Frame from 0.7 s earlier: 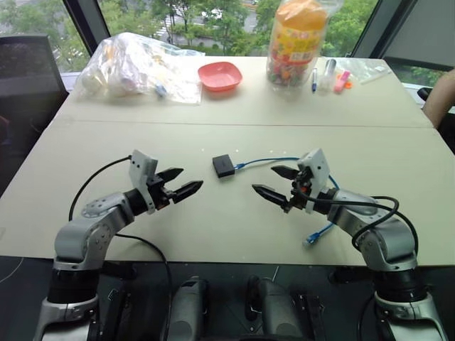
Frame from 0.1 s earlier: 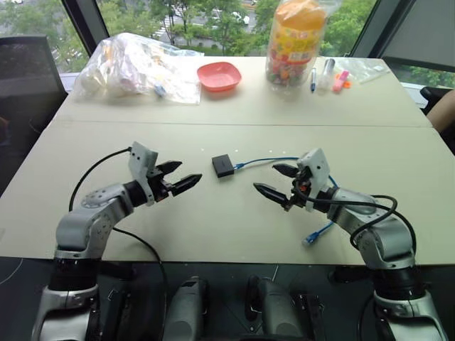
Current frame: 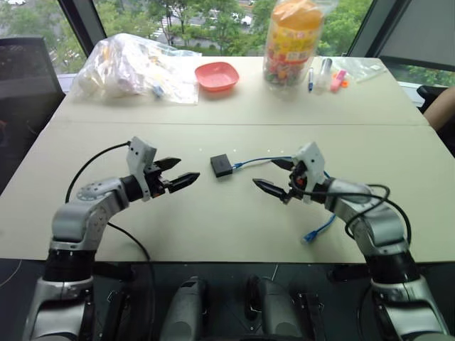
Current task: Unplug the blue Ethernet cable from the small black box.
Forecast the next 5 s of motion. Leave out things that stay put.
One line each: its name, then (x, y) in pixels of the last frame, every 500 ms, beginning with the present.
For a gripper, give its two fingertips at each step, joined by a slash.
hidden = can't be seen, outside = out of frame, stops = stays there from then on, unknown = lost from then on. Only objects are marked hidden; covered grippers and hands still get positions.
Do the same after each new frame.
small black box: (223, 166) (216, 166) (219, 160) (225, 125) (226, 116) (225, 112) (223, 107) (226, 108) (228, 111) (228, 113) (221, 111)
blue Ethernet cable: (304, 185) (299, 183) (299, 183) (303, 172) (303, 168) (302, 165) (303, 161) (307, 160) (310, 161) (313, 162) (322, 167)
left gripper: (181, 159)/(200, 173) (173, 159)/(191, 175) (171, 148)/(189, 163) (202, 118)/(216, 127) (216, 109)/(224, 114) (220, 105)/(224, 107) (219, 102)/(223, 102) (221, 103)/(224, 102) (223, 106)/(227, 105) (223, 108)/(226, 107) (216, 107)/(219, 106)
right gripper: (252, 180)/(271, 161) (236, 177)/(244, 156) (234, 168)/(236, 160) (241, 134)/(243, 130) (243, 126)/(245, 119) (242, 132)/(250, 123) (238, 131)/(252, 128) (241, 113)/(246, 117) (244, 109)/(247, 115) (243, 110)/(247, 115) (256, 110)/(260, 116)

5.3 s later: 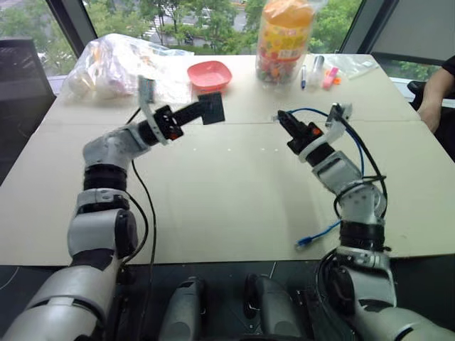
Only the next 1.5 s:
small black box: (211, 109) (238, 121) (239, 148) (237, 153)
blue Ethernet cable: (336, 173) (340, 189) stops
left gripper: (206, 105)/(210, 105) (236, 116)/(242, 121) (238, 131)/(254, 142) (210, 136)/(227, 153)
right gripper: (279, 110)/(280, 117) (274, 136)/(294, 137) (250, 156)/(271, 151) (271, 172)/(291, 162)

